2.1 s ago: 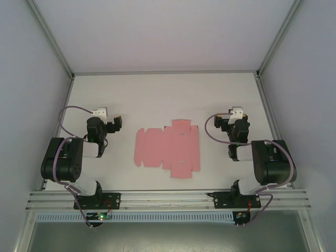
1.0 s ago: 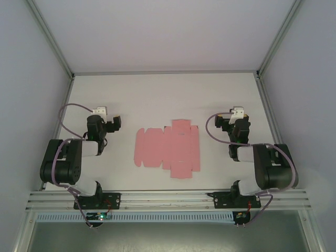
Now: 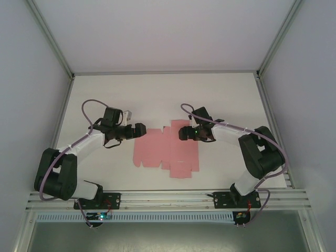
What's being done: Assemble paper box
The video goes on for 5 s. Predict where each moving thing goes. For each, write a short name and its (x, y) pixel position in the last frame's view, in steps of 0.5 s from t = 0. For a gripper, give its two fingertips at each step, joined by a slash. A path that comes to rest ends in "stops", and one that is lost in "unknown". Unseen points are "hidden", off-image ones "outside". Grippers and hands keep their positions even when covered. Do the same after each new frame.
pink paper box blank: (168, 148) (167, 143) (167, 142) (168, 140) (169, 138) (172, 131) (177, 105) (176, 104) (171, 102) (166, 106) (164, 134)
robot's left gripper: (131, 133)/(145, 130) (131, 144)/(146, 139) (134, 144)/(147, 138) (146, 137)/(155, 132) (149, 131)/(156, 129) (154, 124)/(154, 124) (153, 107)/(154, 107) (149, 109)/(149, 109) (143, 104)/(146, 106) (108, 120)/(128, 118) (89, 120)/(110, 114)
robot's right gripper: (181, 135)/(194, 135) (182, 128)/(193, 130) (181, 128)/(192, 129) (182, 127)/(193, 128) (182, 127)/(192, 128) (195, 126)/(207, 128) (203, 116)/(214, 115) (202, 114)/(205, 112) (202, 112)/(202, 112) (196, 113)/(197, 113) (192, 130)/(192, 130)

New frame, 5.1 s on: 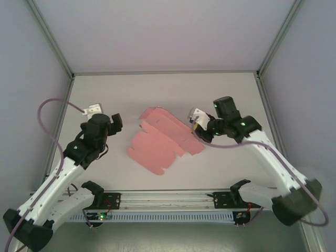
pink paper box blank: (163, 140) (166, 149) (164, 150) (163, 150) (163, 151) (165, 152) (164, 153) (160, 156) (157, 151) (159, 148) (160, 145)
robot's left gripper: (93, 120)/(114, 115) (108, 124)/(128, 121) (123, 119)/(141, 119) (140, 115)/(153, 119) (145, 120)/(154, 122) (150, 126)/(157, 126) (155, 126)/(158, 125) (156, 125)/(159, 123) (154, 121)/(158, 117) (131, 121)/(146, 116) (130, 135)/(139, 131)
robot's right gripper: (191, 130)/(191, 130) (182, 123)/(182, 123) (175, 125)/(175, 125) (175, 125)/(175, 125) (175, 125)/(175, 125) (175, 127)/(175, 126) (176, 129)/(177, 129) (177, 132)/(177, 132) (176, 130)/(176, 130) (178, 129)/(178, 128) (182, 127)/(182, 127)

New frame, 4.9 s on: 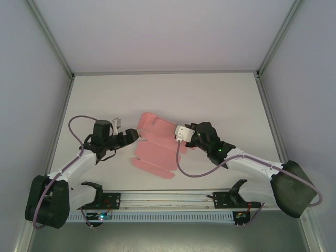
robot's left gripper: (128, 138)/(139, 133) (135, 133)/(140, 130) (140, 131)/(140, 130) (141, 132)/(141, 132) (148, 134)/(149, 134) (156, 139)/(156, 139) (155, 134)/(158, 136) (136, 121)/(155, 126) (107, 119)/(125, 112) (109, 117)/(124, 108) (118, 113)/(133, 106)
robot's right gripper: (182, 127)/(182, 127) (182, 127)/(182, 127) (181, 128)/(181, 128) (180, 128)/(180, 128) (175, 129)/(175, 129) (172, 132)/(172, 132) (174, 131)/(174, 131) (177, 126)/(177, 126) (172, 125)/(172, 125) (165, 125)/(165, 125) (164, 130)/(164, 129)

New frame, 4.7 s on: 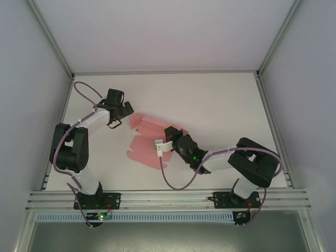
pink paper box blank: (155, 141) (154, 146) (155, 149) (156, 147) (158, 149) (160, 150) (161, 150) (162, 151) (166, 151) (169, 145) (171, 141)
robot's left gripper: (113, 116)/(128, 108) (124, 115)/(137, 110) (131, 121)/(142, 116) (128, 120)/(141, 115) (118, 117)/(131, 111) (135, 129)/(141, 125) (121, 124)/(129, 119) (135, 127)/(142, 125) (137, 133)/(139, 133) (144, 131)/(144, 131) (145, 133)/(145, 133)
robot's right gripper: (164, 128)/(164, 128) (165, 130)/(165, 130) (166, 129)/(166, 129) (166, 128)/(166, 128) (166, 128)/(166, 128) (167, 128)/(167, 128) (168, 127)/(168, 127) (170, 129)/(170, 129) (172, 129)/(172, 129) (177, 126)/(178, 125) (178, 126)/(179, 122)

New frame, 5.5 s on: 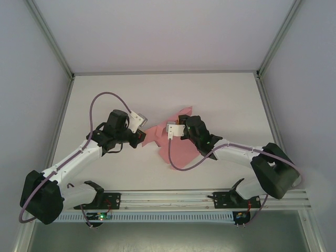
robot's left gripper: (146, 133)/(146, 133) (147, 134)/(147, 134) (146, 133)/(146, 134) (129, 121)/(146, 126) (106, 117)/(123, 110) (135, 115)/(147, 112) (137, 113)/(146, 111) (152, 120)/(158, 121) (152, 127)/(158, 129) (150, 137)/(156, 140) (152, 135)/(159, 139)
robot's right gripper: (178, 120)/(178, 117) (178, 114)/(178, 111) (176, 115)/(176, 115) (177, 115)/(177, 115) (184, 114)/(184, 114) (182, 114)/(182, 114) (182, 115)/(182, 115) (182, 115)/(182, 115) (181, 120)/(181, 120) (179, 123)/(179, 123) (179, 125)/(179, 125)

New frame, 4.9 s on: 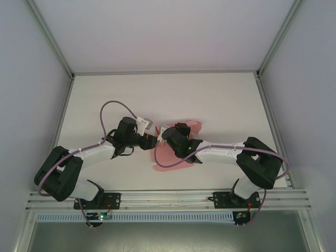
pink paper box blank: (175, 144) (175, 144) (175, 144) (174, 144) (172, 143) (170, 143) (174, 144) (176, 143) (171, 138) (169, 134) (163, 130)
robot's left gripper: (153, 135)/(160, 139) (152, 136)/(159, 139) (150, 138)/(158, 142) (154, 137)/(162, 141) (155, 132)/(159, 133) (155, 129)/(155, 129) (161, 130)/(162, 130) (168, 126)/(168, 126) (165, 117)/(165, 117) (152, 116)/(153, 116) (145, 115)/(145, 115)
robot's right gripper: (180, 125)/(180, 124) (178, 126)/(178, 126) (180, 128)/(180, 128) (179, 128)/(179, 128) (178, 130)/(178, 130) (174, 136)/(177, 129) (190, 107)/(206, 98) (180, 123)/(190, 117) (173, 118)/(182, 114) (193, 109)/(210, 105) (190, 106)/(207, 100)

